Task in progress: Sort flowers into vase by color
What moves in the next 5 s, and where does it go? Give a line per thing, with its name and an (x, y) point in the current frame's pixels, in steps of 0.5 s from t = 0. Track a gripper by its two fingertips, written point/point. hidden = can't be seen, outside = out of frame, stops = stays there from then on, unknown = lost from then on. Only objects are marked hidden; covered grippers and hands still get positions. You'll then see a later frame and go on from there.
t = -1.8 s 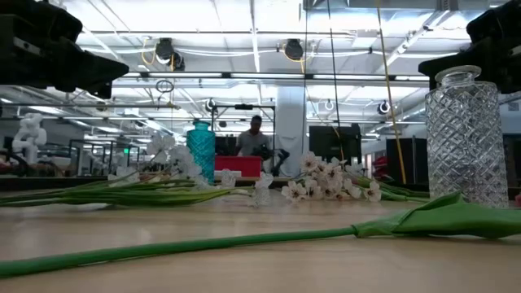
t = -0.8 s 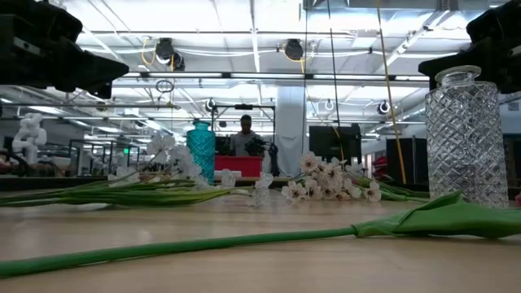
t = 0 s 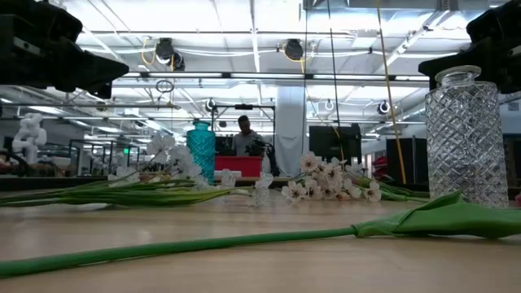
robot's left gripper: (126, 71)/(124, 70) (126, 71)/(124, 70) (126, 71)/(124, 70) (128, 69)/(126, 68) (128, 70)/(127, 68) (128, 73)/(126, 72) (129, 57)/(129, 57) (145, 16)/(145, 16) outside outside outside

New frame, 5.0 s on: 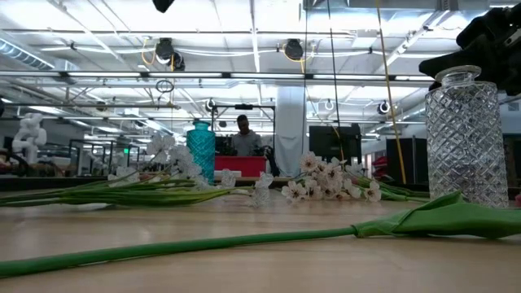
robot's left gripper: outside (204, 2)/outside (204, 9)/(204, 7) (181, 21)/(182, 18) (138, 65)/(140, 63) (118, 114)/(137, 114) (107, 146)/(131, 154) (95, 182)/(120, 190) (109, 184)/(129, 190) (117, 190)/(123, 191) (114, 193)/(115, 193)
robot's right gripper: (420, 68)/(420, 68) (415, 29)/(415, 29) outside (363, 31)/(363, 31) (353, 47)/(353, 47) (352, 51)/(352, 51) stops

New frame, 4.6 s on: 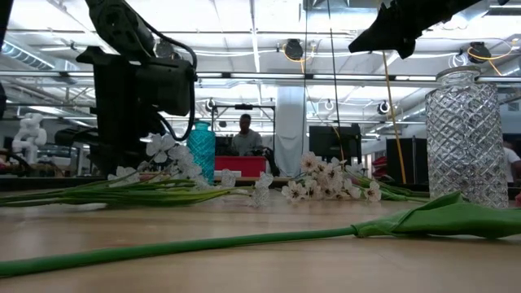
red rose with green stem: (118, 185) (118, 185) (110, 184) (110, 151) (135, 63) (138, 16) (125, 14) (151, 34) (179, 78) (178, 118) (175, 151)
robot's left gripper: (117, 193)/(121, 194) (109, 192)/(110, 192) (90, 194)/(90, 194) (71, 144)/(71, 144) (71, 61)/(72, 61) outside outside (192, 12)/(192, 12) (162, 96)/(162, 96) (171, 123)/(171, 123) (164, 154)/(164, 154)
robot's right gripper: (349, 49)/(349, 49) (349, 49)/(349, 49) (349, 49)/(349, 49) (349, 51)/(349, 51) (336, 30)/(336, 30) outside outside (238, 4)/(240, 21) (299, 39)/(298, 46) (325, 34)/(322, 40) (328, 59)/(327, 62)

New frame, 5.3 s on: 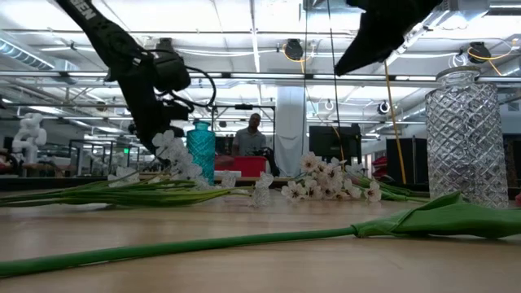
red rose with green stem: (175, 166) (173, 178) stops
red rose with green stem: (386, 193) (386, 193) (386, 193) (386, 193) (386, 193) (386, 193) (386, 193) (386, 193) (385, 191) (376, 169) (351, 94)
robot's left gripper: (167, 165)/(167, 165) (162, 179)/(164, 180) (155, 163)/(159, 166) (174, 115)/(180, 113) (170, 95)/(175, 93) (170, 88)/(176, 85) (171, 78)/(177, 74) (173, 75)/(179, 71) (173, 76)/(179, 71) (173, 76)/(178, 72) (199, 53)/(205, 46)
robot's right gripper: (337, 70)/(337, 73) (365, 90)/(367, 94) (372, 93)/(373, 96) (390, 123)/(393, 125) (383, 158)/(388, 158) (389, 175)/(393, 175) (397, 192)/(402, 192) (400, 205)/(404, 204) (401, 205)/(401, 205) (391, 177)/(391, 177) (351, 93)/(351, 93)

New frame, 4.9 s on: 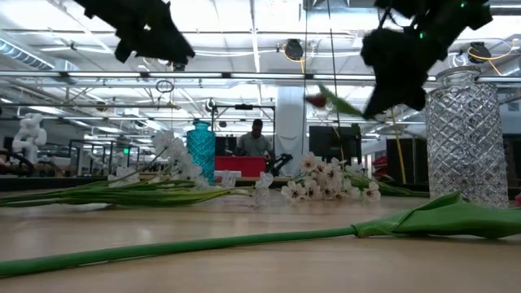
red rose with green stem: (358, 112) (326, 33) (307, 16) (294, 13) (289, 14) (287, 15) (287, 15) (287, 15) (287, 15) (281, 18) (243, 16)
robot's left gripper: (190, 59)/(196, 53) (232, 24)/(238, 14) (259, 11)/outside (274, 3)/outside outside outside outside outside outside outside outside
robot's right gripper: (363, 116)/(364, 116) (321, 20)/(321, 20) outside outside outside outside outside outside outside outside outside/(286, 5)

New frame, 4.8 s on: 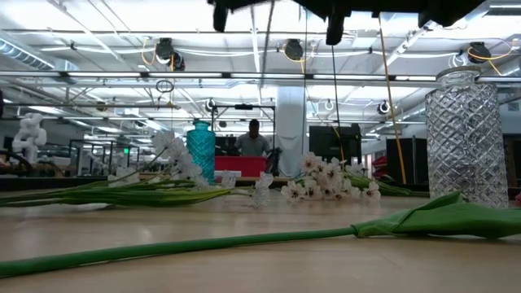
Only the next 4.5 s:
red rose with green stem: (269, 20) (204, 10) (185, 45) (175, 86) (174, 129) (172, 160) (170, 173) (169, 178) stops
robot's left gripper: outside outside (186, 50)/(186, 50) (170, 93)/(170, 93) (162, 137)/(162, 137) (159, 159)/(159, 159) (152, 174)/(153, 174) (155, 177)/(156, 177) (146, 173)/(151, 175) (159, 116)/(165, 115)
robot's right gripper: outside (285, 6)/(286, 24) (291, 3)/(289, 24) (302, 10)/(297, 32) outside/(309, 23) outside/(314, 15) outside/(315, 17) outside/(316, 19) outside/(318, 24) (333, 3)/(320, 31)

